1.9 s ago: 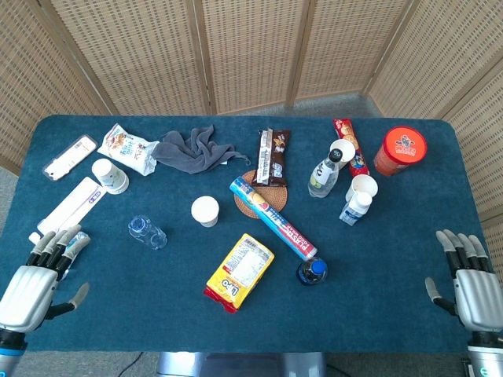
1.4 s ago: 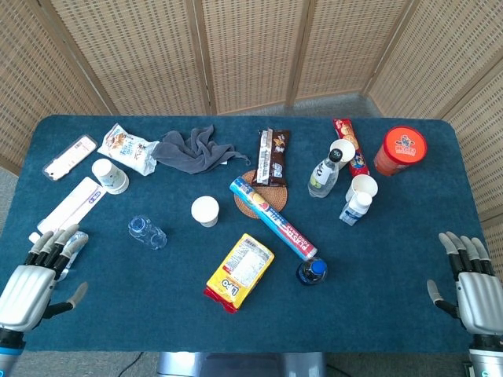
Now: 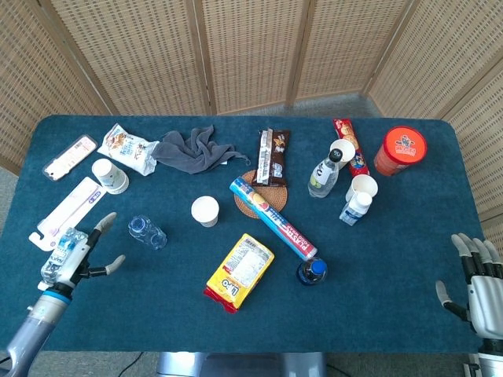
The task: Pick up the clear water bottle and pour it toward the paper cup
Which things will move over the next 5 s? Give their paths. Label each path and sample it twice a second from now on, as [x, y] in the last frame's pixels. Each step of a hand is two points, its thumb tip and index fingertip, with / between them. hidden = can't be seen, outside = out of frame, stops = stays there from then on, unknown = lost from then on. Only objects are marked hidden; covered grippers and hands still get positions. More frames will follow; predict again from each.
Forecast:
clear water bottle: [149, 233] [149, 233] [150, 233] [144, 227] [121, 207] [121, 188] [139, 179] [156, 178] [167, 181] [170, 183] [172, 184]
left robot hand: [124, 257]/[116, 214] [146, 250]/[143, 211] [158, 245]/[163, 220] [152, 234]/[160, 216] [132, 217]/[139, 199] [131, 200]/[137, 178] [145, 190]/[151, 167] [160, 189]/[168, 166] [169, 191]/[180, 170] [171, 193]/[182, 173] [172, 194]/[183, 176]
right robot hand: [439, 281]/[454, 236] [442, 285]/[460, 238] [449, 288]/[467, 241] [452, 290]/[472, 242] [449, 291]/[468, 243] [453, 294]/[473, 247] [459, 297]/[481, 251] [465, 300]/[489, 255] [469, 302]/[495, 257] [470, 304]/[498, 259] [472, 305]/[500, 260]

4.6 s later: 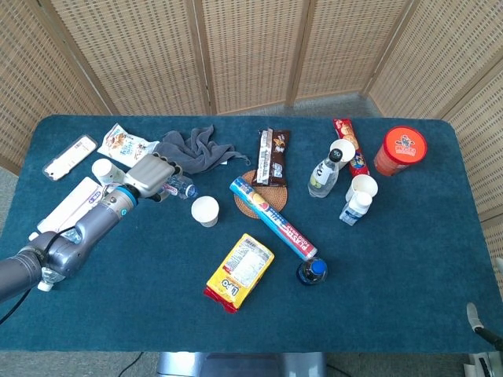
clear water bottle: [170, 183] [172, 184] [173, 183] [174, 181] [174, 180] [174, 179] [173, 181] [172, 185] [164, 191] [154, 210] [145, 233]
left robot hand: [171, 193]/[182, 174] [172, 195]/[183, 177] [172, 195]/[184, 177] [172, 194]/[186, 177] [173, 193]/[188, 177] [172, 192]/[186, 176] [172, 193]/[186, 177] [172, 196]/[181, 177] [169, 201]/[175, 180] [162, 220]/[169, 202] [153, 240]/[163, 226]
right robot hand: [470, 304]/[498, 259] [472, 305]/[501, 261] [473, 306]/[501, 262] [475, 307]/[501, 263] [476, 307]/[501, 263] [476, 307]/[501, 263] [476, 308]/[501, 264] [473, 306]/[500, 262] [464, 301]/[490, 257] [450, 295]/[472, 250] [441, 291]/[460, 245]

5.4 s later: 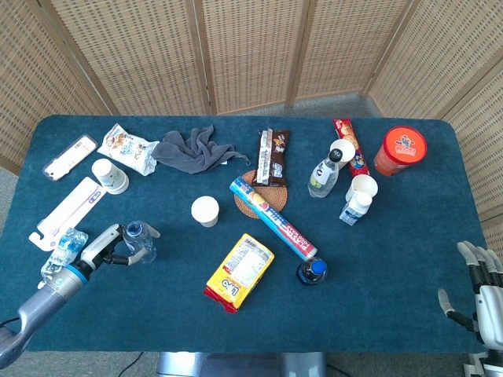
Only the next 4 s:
left robot hand: [147, 251]/[159, 236] [146, 251]/[160, 236] [151, 253]/[165, 236] [153, 257]/[165, 235] [150, 260]/[159, 230] [142, 262]/[149, 224] [122, 265]/[129, 224] [93, 275]/[99, 231] [56, 280]/[55, 234]
right robot hand: [441, 290]/[460, 243] [442, 289]/[461, 243] [444, 292]/[464, 246] [444, 294]/[463, 248] [443, 295]/[462, 248] [441, 293]/[461, 246] [436, 288]/[455, 241] [438, 282]/[454, 235] [444, 279]/[459, 233]

